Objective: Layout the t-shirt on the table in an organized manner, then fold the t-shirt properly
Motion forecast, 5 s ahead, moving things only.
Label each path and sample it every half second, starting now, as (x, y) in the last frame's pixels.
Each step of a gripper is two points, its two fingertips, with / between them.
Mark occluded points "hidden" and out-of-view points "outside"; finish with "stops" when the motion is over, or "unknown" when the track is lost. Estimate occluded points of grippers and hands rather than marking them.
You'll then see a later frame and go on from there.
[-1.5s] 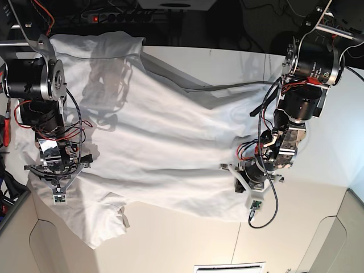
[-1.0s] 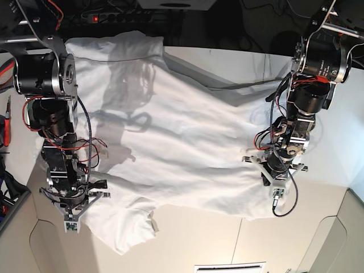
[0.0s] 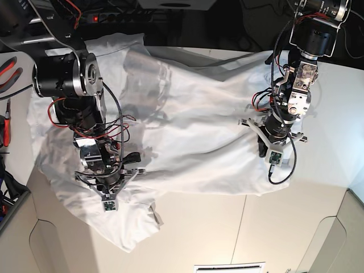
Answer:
white t-shirt: (148, 129) (145, 126) (143, 123) (142, 122) (144, 122) (145, 122) (146, 122) (148, 123) (148, 124) (148, 127) (152, 132)
robot's left gripper: (248, 131)/(248, 131) (256, 116)/(256, 116) (247, 139)/(247, 139) (254, 156)/(253, 156) (262, 147)/(261, 147) (266, 139)/(266, 139) (268, 159)/(268, 159) (270, 197)/(270, 197) (250, 148)/(249, 148) (251, 136)/(251, 136) (261, 161)/(261, 161)
robot's right gripper: (115, 188)/(115, 188) (92, 185)/(92, 185) (107, 185)/(107, 185) (115, 208)/(115, 208) (119, 190)/(119, 190) (80, 187)/(80, 187) (77, 190)/(77, 190) (61, 229)/(61, 229) (54, 175)/(54, 175) (73, 139)/(73, 139) (78, 147)/(78, 147)

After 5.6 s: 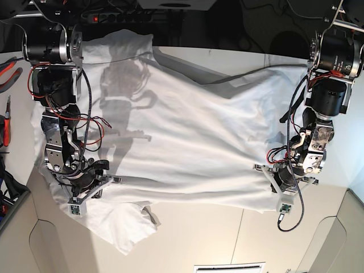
robot's left gripper: (271, 184)/(270, 183) (287, 187)/(287, 187) (284, 187)/(284, 187) (281, 188)/(281, 187) (281, 188)/(281, 187) (281, 188)/(281, 188) (281, 188)/(281, 188) (282, 186)/(281, 186) (288, 158)/(287, 158) (292, 98)/(291, 98) (276, 85)/(276, 85)
robot's right gripper: (97, 194)/(97, 194) (93, 203)/(92, 203) (95, 180)/(95, 180) (95, 180)/(95, 180) (95, 180)/(95, 180) (95, 180)/(95, 180) (95, 180)/(95, 180) (93, 181)/(93, 181) (89, 150)/(89, 150) (65, 93)/(65, 93) (74, 69)/(73, 69)

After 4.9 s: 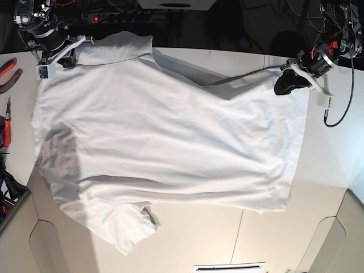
robot's left gripper: (275, 88)/(275, 88) (287, 75)/(286, 75) (291, 78)/(290, 78) (305, 91)/(305, 91) (315, 97)/(315, 97) (312, 103)/(308, 105) (311, 105)/(308, 106) (313, 105)/(309, 107) (335, 90)/(330, 94) (327, 73)/(319, 79) (324, 68)/(317, 75)
robot's right gripper: (72, 67)/(71, 67) (72, 69)/(72, 69) (71, 68)/(71, 68) (59, 75)/(59, 75) (48, 103)/(32, 102) (33, 88)/(20, 83) (52, 77)/(42, 71) (49, 71)/(48, 71) stops

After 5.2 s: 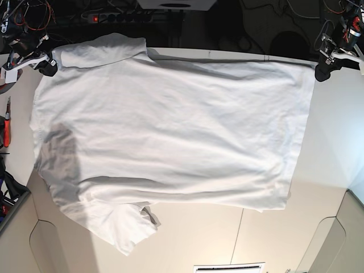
white t-shirt: (159, 134) (159, 134) (159, 134) (159, 134) (159, 134) (159, 134) (162, 131) (166, 121) (163, 133) (162, 138) (162, 139)
robot's left gripper: (322, 68)/(315, 75) (297, 74)/(290, 78) (293, 73)/(292, 74) (293, 73)/(292, 74) (293, 73)/(292, 74) (298, 76)/(297, 77) (300, 73)/(299, 74) (316, 64)/(316, 65) (317, 102)/(316, 103) (304, 114)/(303, 115) (310, 117)/(308, 118)
robot's right gripper: (50, 73)/(49, 72) (50, 73)/(49, 72) (51, 72)/(50, 72) (51, 72)/(50, 72) (51, 73)/(50, 73) (53, 70)/(52, 69) (49, 66)/(48, 66) (46, 59)/(45, 59) (48, 117)/(47, 117) (69, 124)/(68, 124) (56, 126)/(55, 125)

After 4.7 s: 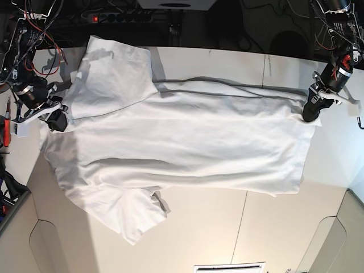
white t-shirt: (162, 138) (162, 139) (161, 139) (161, 139) (161, 139) (161, 139) (161, 139) (162, 141) (163, 143) stops
robot's left gripper: (305, 115)/(304, 115) (309, 116)/(308, 116) (313, 115)/(306, 119) (333, 115)/(327, 120) (330, 112)/(326, 117) (327, 115)/(323, 119) stops
robot's right gripper: (62, 129)/(61, 129) (53, 127)/(52, 126) (55, 135)/(43, 130) (45, 148)/(36, 143) (40, 123)/(31, 120) (64, 77)/(56, 74) (98, 70)/(90, 66) (102, 67)/(101, 67) (103, 118)/(103, 118) (108, 167)/(108, 167) (117, 177)/(108, 175)

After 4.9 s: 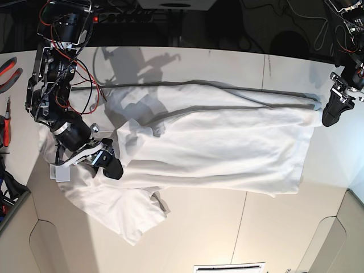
white t-shirt: (165, 145) (165, 145) (165, 145) (165, 145) (165, 145) (165, 145) (164, 144) (165, 134) (166, 112) (169, 112) (172, 111)
robot's left gripper: (327, 115)/(323, 119) (327, 115)/(323, 119) (327, 115)/(323, 119) (322, 115)/(322, 115) (290, 110)/(290, 110) (282, 110)/(281, 110) (281, 105)/(281, 105) (279, 87)/(279, 87) (296, 66)/(296, 66) (301, 78)/(301, 78) (298, 73)/(298, 73)
robot's right gripper: (117, 176)/(109, 173) (114, 179)/(105, 177) (112, 185)/(103, 183) (95, 169)/(95, 169) (77, 126)/(77, 126) (68, 117)/(67, 117) (61, 113)/(61, 113) (68, 90)/(67, 90) (64, 76)/(64, 76) stops

